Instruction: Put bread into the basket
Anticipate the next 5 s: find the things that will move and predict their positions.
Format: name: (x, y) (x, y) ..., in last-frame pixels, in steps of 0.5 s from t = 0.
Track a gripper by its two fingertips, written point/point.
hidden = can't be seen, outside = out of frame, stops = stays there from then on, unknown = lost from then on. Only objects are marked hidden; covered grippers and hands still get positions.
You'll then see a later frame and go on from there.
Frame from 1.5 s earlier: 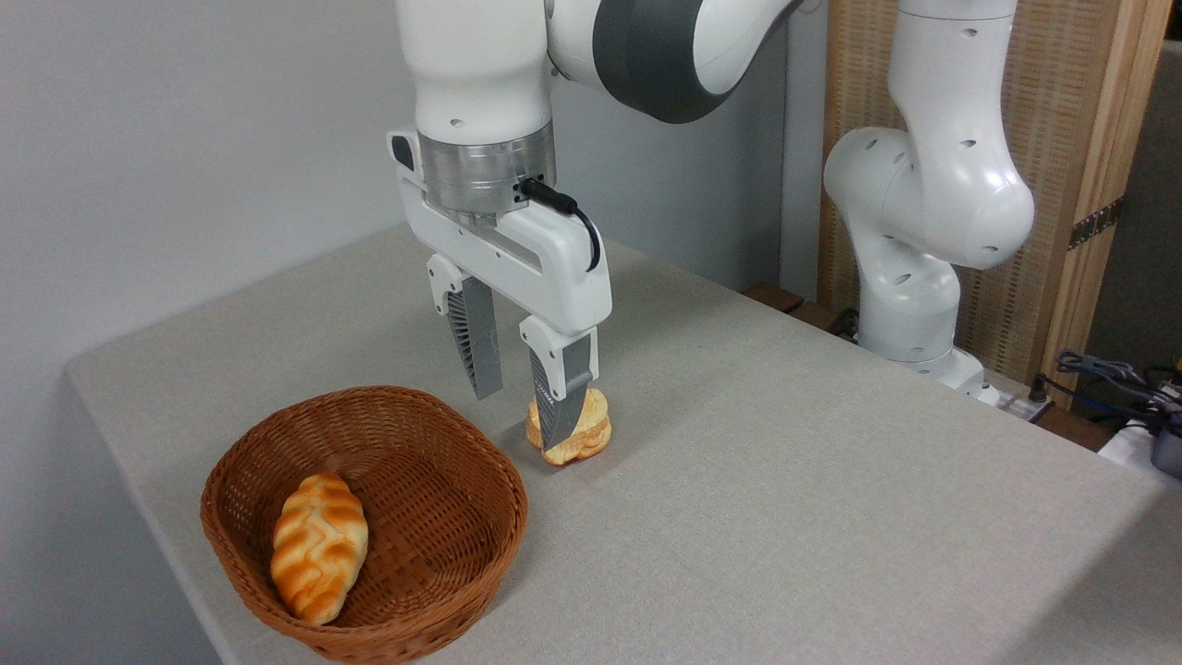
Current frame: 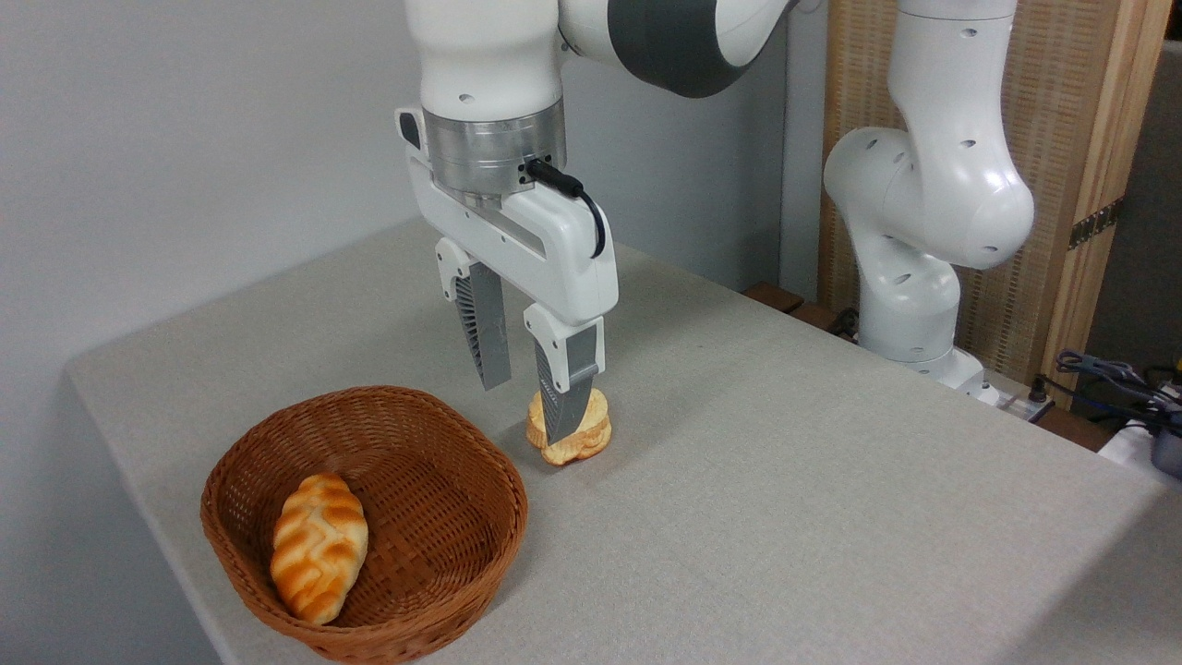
round pale bread bun: (569, 425) (569, 425) (569, 425) (569, 425) (569, 425) (573, 431) (574, 434) (554, 416) (481, 424) (447, 442) (426, 462)
robot gripper: (495, 384)/(561, 440) (516, 383)/(575, 434) (532, 388)/(578, 435) (550, 395)/(585, 437) (560, 401)/(591, 440) (566, 410)/(597, 450) (573, 419)/(590, 441) (555, 405)/(570, 422) (481, 411)/(497, 429) (457, 413)/(483, 441) (449, 412)/(486, 452)

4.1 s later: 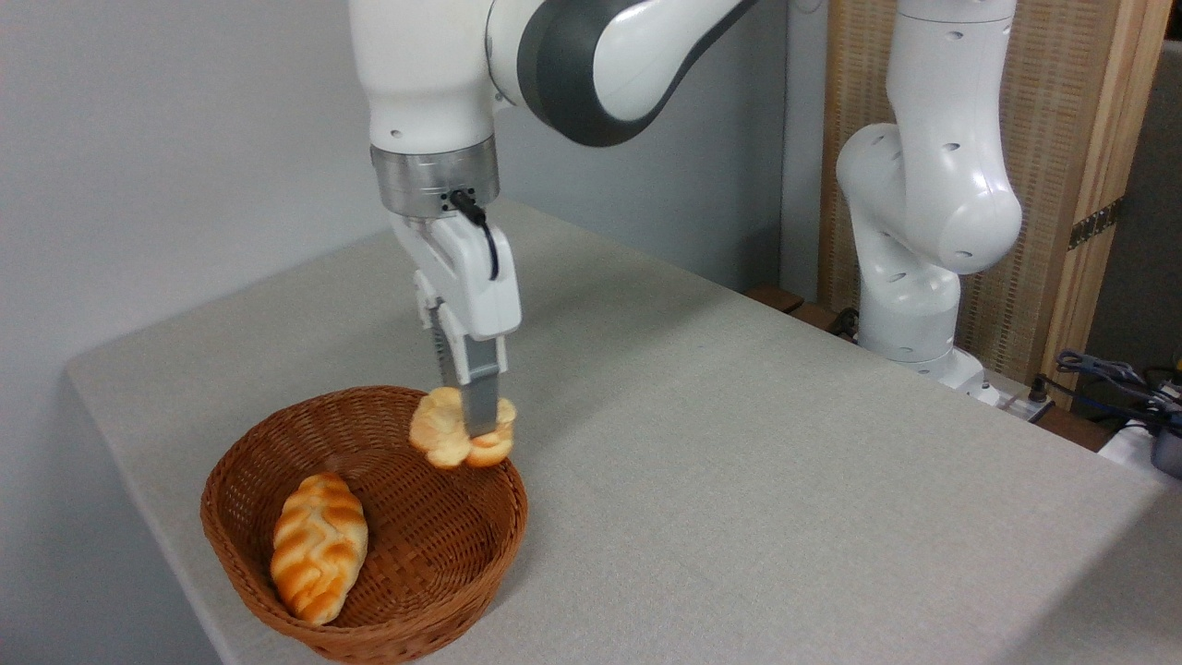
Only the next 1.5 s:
round pale bread bun: (464, 427) (443, 446) (422, 466) (401, 486)
robot gripper: (464, 414)/(480, 432) (456, 413)/(483, 443) (448, 411)/(486, 454) (440, 410)/(489, 465)

